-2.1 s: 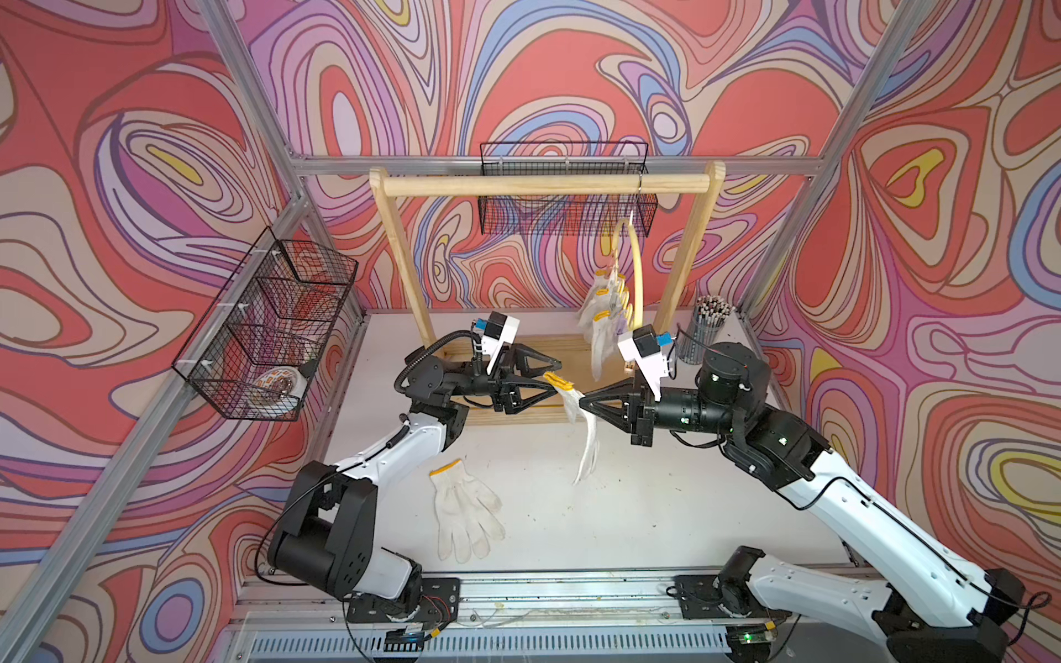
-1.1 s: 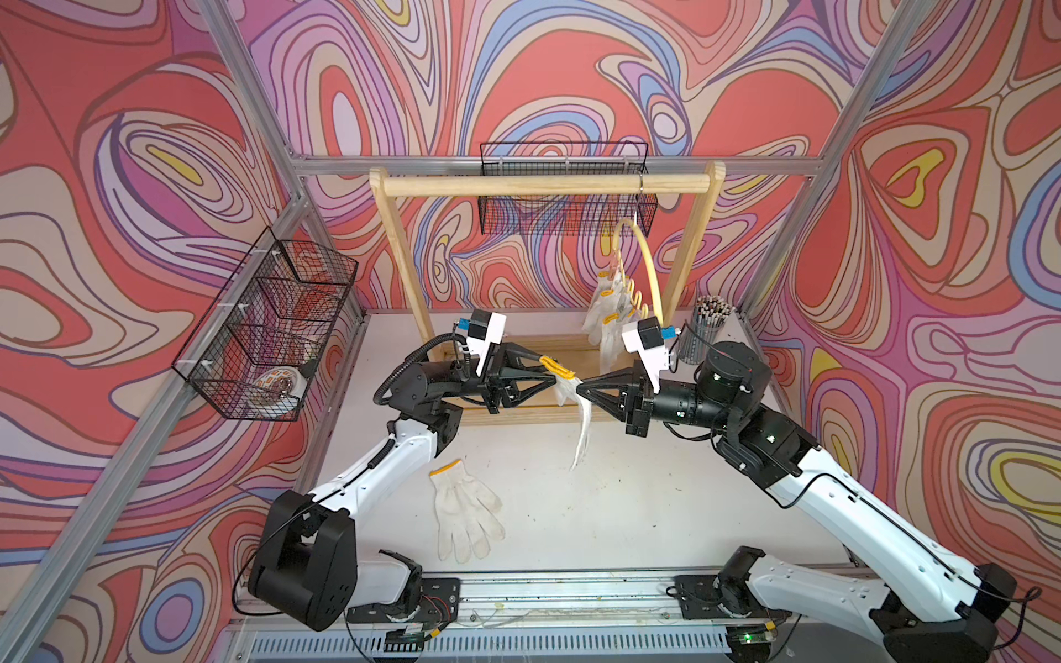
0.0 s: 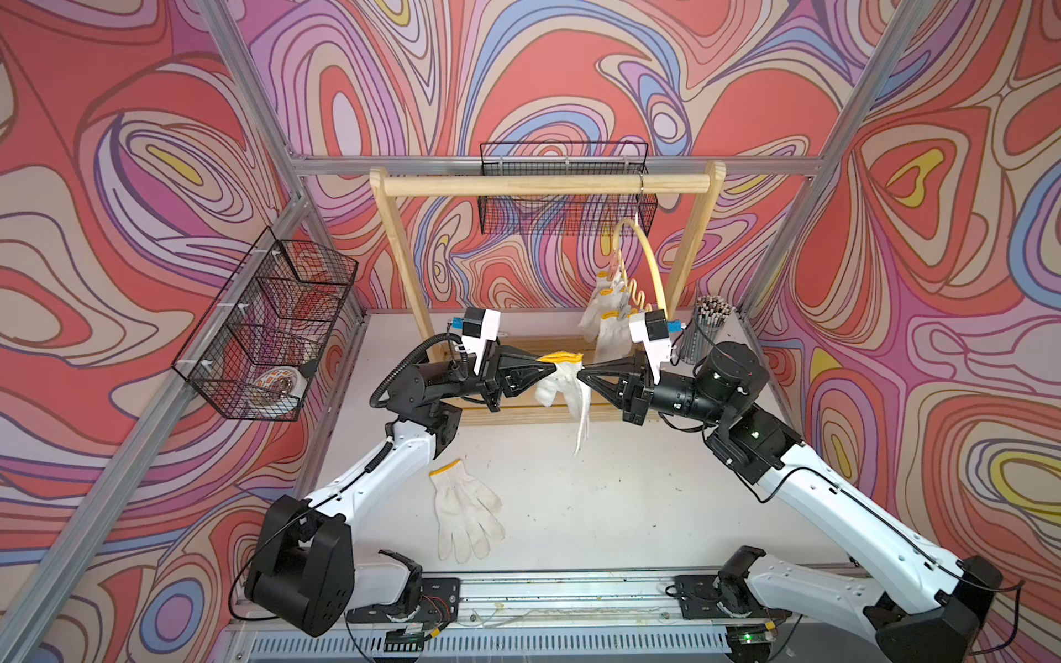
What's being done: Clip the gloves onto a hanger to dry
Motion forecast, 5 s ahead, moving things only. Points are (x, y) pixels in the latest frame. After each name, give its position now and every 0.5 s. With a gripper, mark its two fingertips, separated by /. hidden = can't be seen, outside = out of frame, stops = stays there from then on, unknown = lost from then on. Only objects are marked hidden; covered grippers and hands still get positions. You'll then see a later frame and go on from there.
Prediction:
white glove with yellow cuff: (567, 390) (561, 374) (553, 369) (552, 376) (554, 372) (556, 368) (564, 373) (572, 384) (576, 386) (583, 384) (586, 381)
robot's left gripper: (555, 365)/(555, 367) (562, 348)/(562, 350) (554, 343)/(555, 344) (560, 346)/(561, 347) (558, 342)/(560, 343) (562, 340)/(563, 341) (580, 350)/(582, 352) (584, 357)/(586, 359) (588, 358)/(589, 359) (593, 355)/(594, 357) (597, 352)/(598, 354)
robot's right gripper: (579, 372)/(579, 371) (594, 384)/(608, 370) (604, 419)/(624, 406) (597, 452)/(616, 439) (598, 463)/(617, 455) (630, 436)/(647, 438) (656, 380)/(678, 384) (628, 354)/(652, 333) (637, 337)/(652, 315) (633, 344)/(639, 321) (634, 339)/(637, 316)

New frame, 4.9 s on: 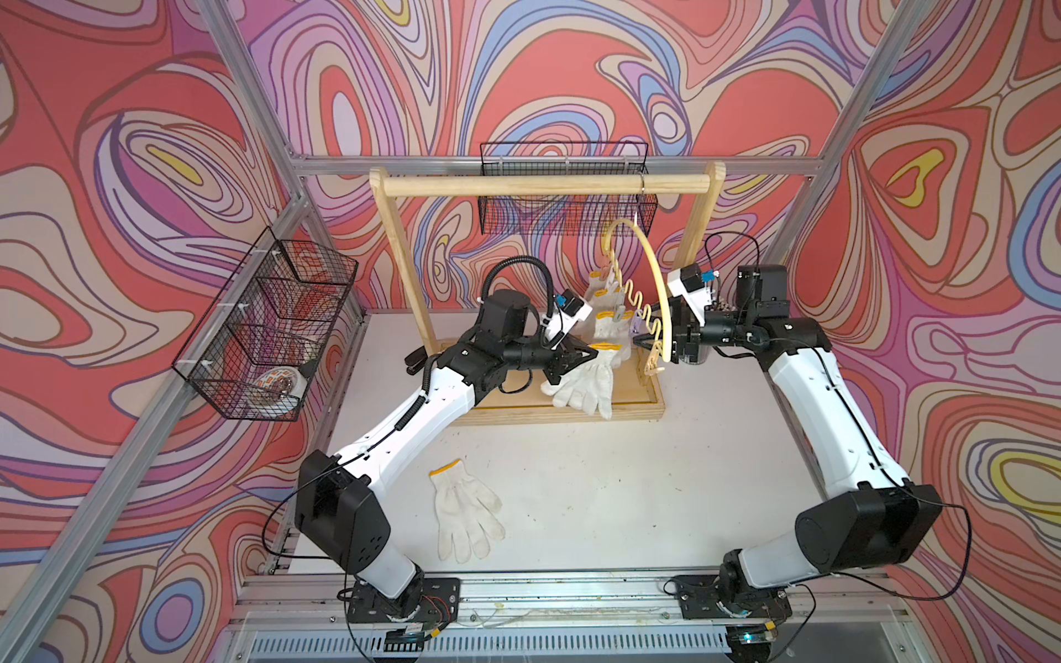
white glove with yellow cuff: (585, 381) (589, 381) (589, 383) (589, 383) (592, 383) (592, 383) (591, 383) (590, 383) (593, 384) (603, 388) (608, 394)
robot's left gripper: (596, 352)/(597, 354) (598, 353)/(599, 354) (599, 354)/(600, 356) (599, 354)/(600, 356) (601, 356)/(602, 357) (601, 356)/(602, 358) (601, 357)/(602, 358) (601, 356)/(602, 358) (601, 357)/(602, 358) (615, 362)/(617, 364) (619, 367)/(620, 369)

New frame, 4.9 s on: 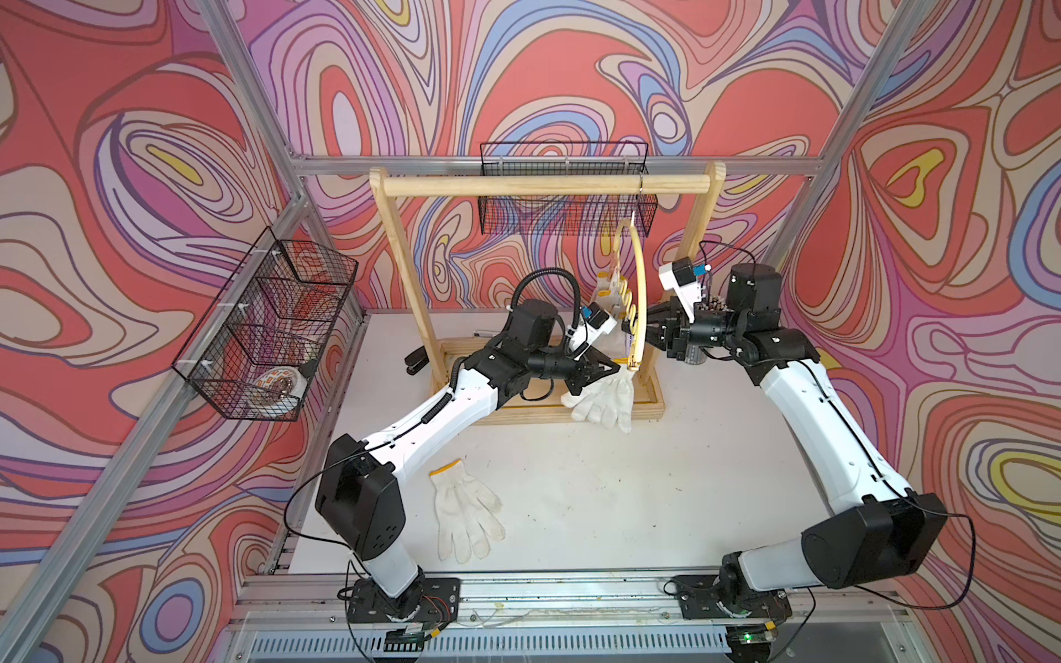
white glove with yellow cuff: (607, 394) (612, 392) (611, 387) (610, 385) (611, 385) (613, 386) (612, 378) (611, 369) stops
robot's left gripper: (618, 367)/(619, 369) (624, 361)/(625, 362) (620, 357)/(621, 358) (619, 351)/(620, 352) (620, 353)/(621, 354) (621, 354)/(621, 356) (621, 354)/(621, 356) (616, 351)/(617, 352) (603, 338)/(617, 353) (583, 336)/(604, 354) (537, 359)/(563, 375)
robot's right gripper: (622, 326)/(622, 323) (621, 326)/(622, 323) (621, 327)/(621, 323) (621, 326)/(622, 323) (621, 327)/(622, 323) (621, 327)/(622, 324) (621, 335)/(623, 321) (628, 341)/(638, 318) (639, 347)/(657, 328) (641, 347)/(661, 331) (652, 372)/(672, 364)

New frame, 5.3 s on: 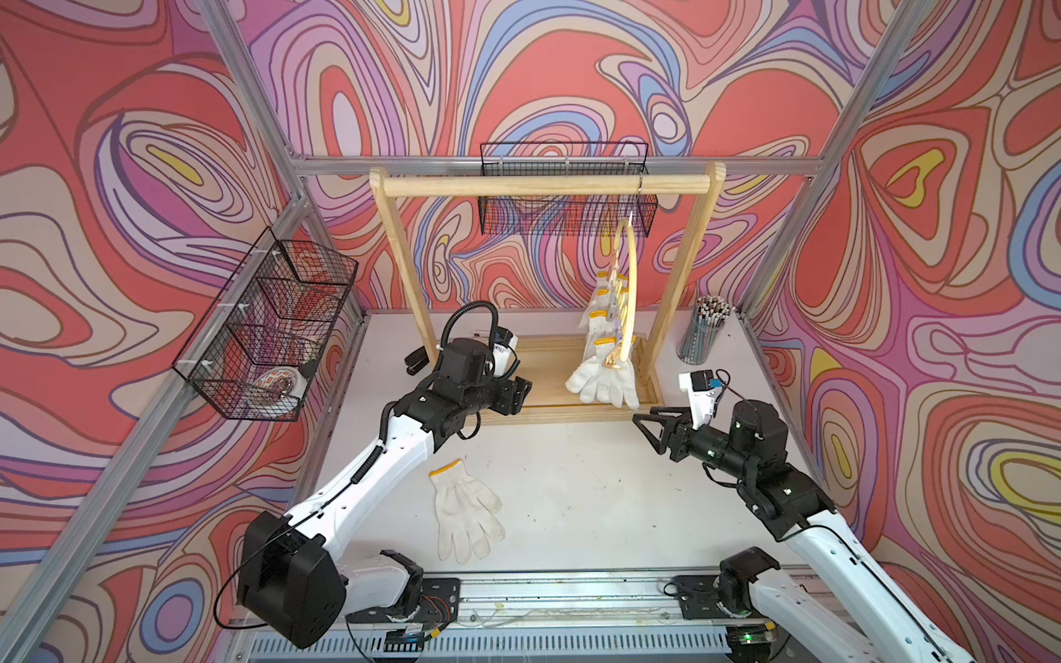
white glove with yellow cuff: (464, 509) (464, 509) (464, 509) (466, 509) (483, 505) (542, 493) (550, 486) (558, 479) (562, 473) (564, 467) (567, 463)
robot's left gripper: (504, 375)/(531, 385) (460, 424)/(490, 427) (443, 478)/(467, 474) (455, 495)/(472, 493) (484, 489)/(486, 489) (547, 477)/(548, 477) (559, 466)/(560, 467) (560, 464)/(561, 465) (558, 465)/(559, 466) (558, 462)/(559, 462) (560, 449)/(576, 461)
robot's right gripper: (634, 416)/(651, 410) (616, 436)/(634, 432) (585, 465)/(603, 456) (574, 470)/(592, 459) (572, 465)/(591, 454) (582, 467)/(598, 462) (567, 460)/(586, 457) (565, 443)/(580, 442) (563, 443)/(572, 442) (562, 440)/(566, 439) (574, 440)/(575, 439)

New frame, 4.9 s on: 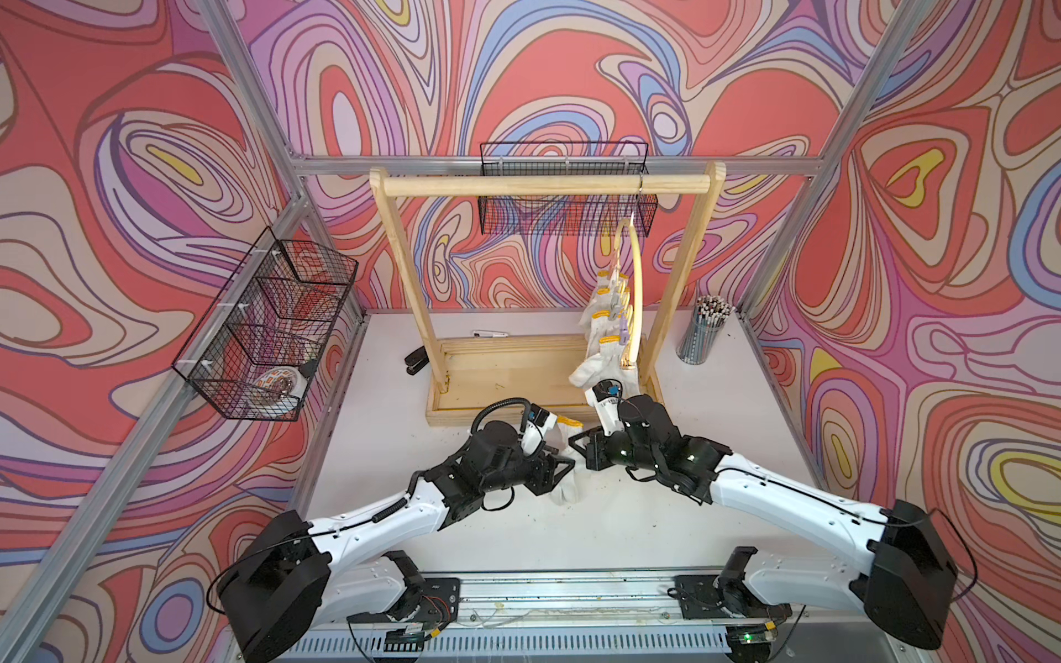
white glove with yellow cuff: (565, 462) (578, 470) (590, 477) (589, 462) (587, 453) (580, 446) (577, 423) (579, 413) (585, 407) (591, 400) (596, 394)
robot's left gripper: (558, 452)/(574, 464) (555, 423)/(569, 436) (576, 427)/(579, 443) (585, 421)/(584, 431) (583, 422)/(581, 429) (582, 423)/(582, 426) (586, 407)/(587, 408) (598, 391)/(598, 393) (598, 386)/(598, 387) (604, 379)/(605, 380) (611, 374)/(612, 375)
robot's right gripper: (570, 441)/(571, 441) (589, 455)/(589, 454) (590, 457)/(591, 456) (589, 444)/(590, 443) (593, 435)/(594, 434) (590, 431)/(590, 430) (611, 425)/(627, 409) (633, 390)/(657, 367) (636, 370)/(660, 350) (622, 379)/(637, 356) (624, 371)/(636, 346)

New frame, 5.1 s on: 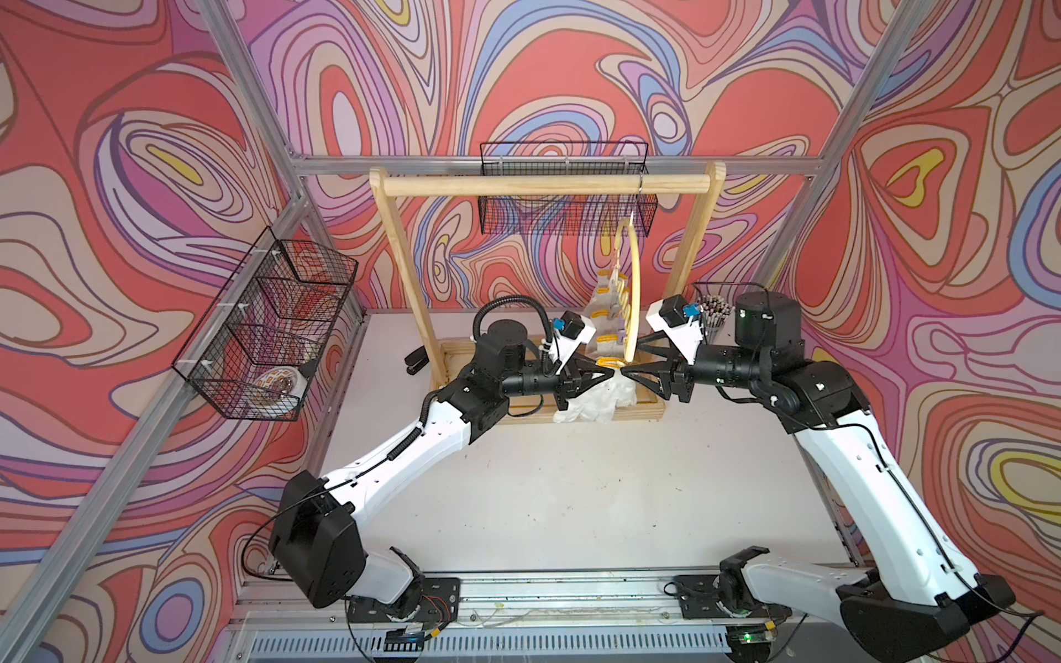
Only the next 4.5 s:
white glove with yellow cuff: (597, 393) (600, 393) (603, 393) (603, 393) (603, 393) (609, 402) (617, 414) stops
robot's left gripper: (612, 372)/(613, 373) (614, 371)/(615, 372) (615, 371)/(616, 372) (615, 371)/(616, 372) (616, 371)/(617, 372) (620, 377)/(620, 378) (624, 395)/(624, 397) (621, 380)/(621, 382) (619, 391)/(619, 392) (622, 392)/(621, 393)

